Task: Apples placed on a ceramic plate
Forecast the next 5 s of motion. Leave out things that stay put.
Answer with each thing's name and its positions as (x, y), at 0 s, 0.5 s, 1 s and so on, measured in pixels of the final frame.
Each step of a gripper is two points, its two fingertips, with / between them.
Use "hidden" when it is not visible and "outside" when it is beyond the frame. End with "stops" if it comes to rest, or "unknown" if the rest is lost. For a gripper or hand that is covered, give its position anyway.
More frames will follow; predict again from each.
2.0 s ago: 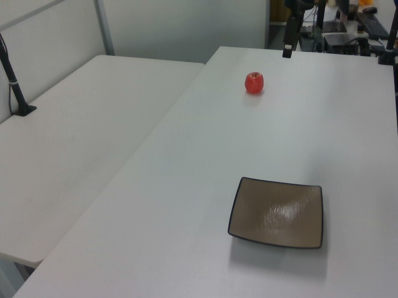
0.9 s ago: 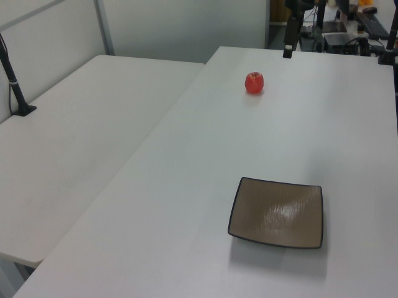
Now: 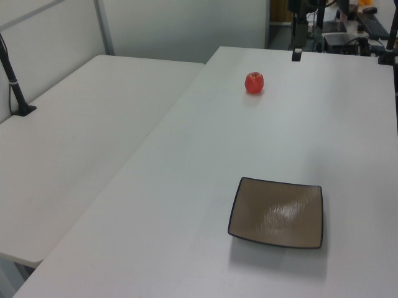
red apple: (254, 83) (254, 83) (254, 83) (254, 83) (254, 83) (254, 83) (253, 83) (252, 82) (251, 74) (258, 50) (279, 43)
gripper: (293, 49)/(295, 61) (293, 52)/(294, 64) (284, 38)/(280, 48) (271, 40)/(265, 52) (267, 51)/(260, 62) (262, 66)/(255, 79) (258, 74)/(250, 86) (255, 77)/(249, 88) (253, 69)/(248, 78) (259, 41)/(254, 50) (279, 33)/(276, 40)

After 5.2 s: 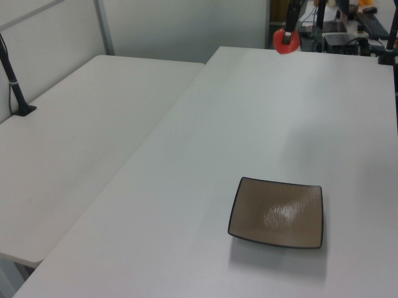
red apple: (287, 41) (291, 68) (305, 121) (295, 168) (284, 192) (273, 209) stops
gripper: (286, 37)/(285, 44) (288, 63)/(293, 71) (298, 114)/(308, 126) (293, 163)/(298, 180) (285, 188)/(284, 209) (274, 199)/(269, 219) (273, 199)/(266, 220) (266, 179)/(253, 203) (266, 140)/(245, 157) (270, 82)/(242, 89) (292, 66)/(271, 77)

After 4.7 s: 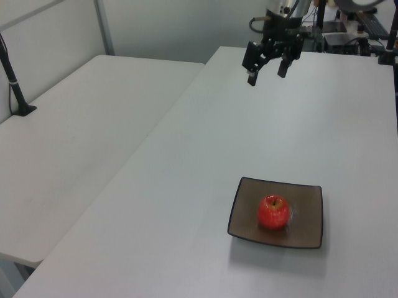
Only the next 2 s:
gripper: (279, 76)/(252, 83) (296, 59)/(283, 71) (298, 49)/(297, 60) stops

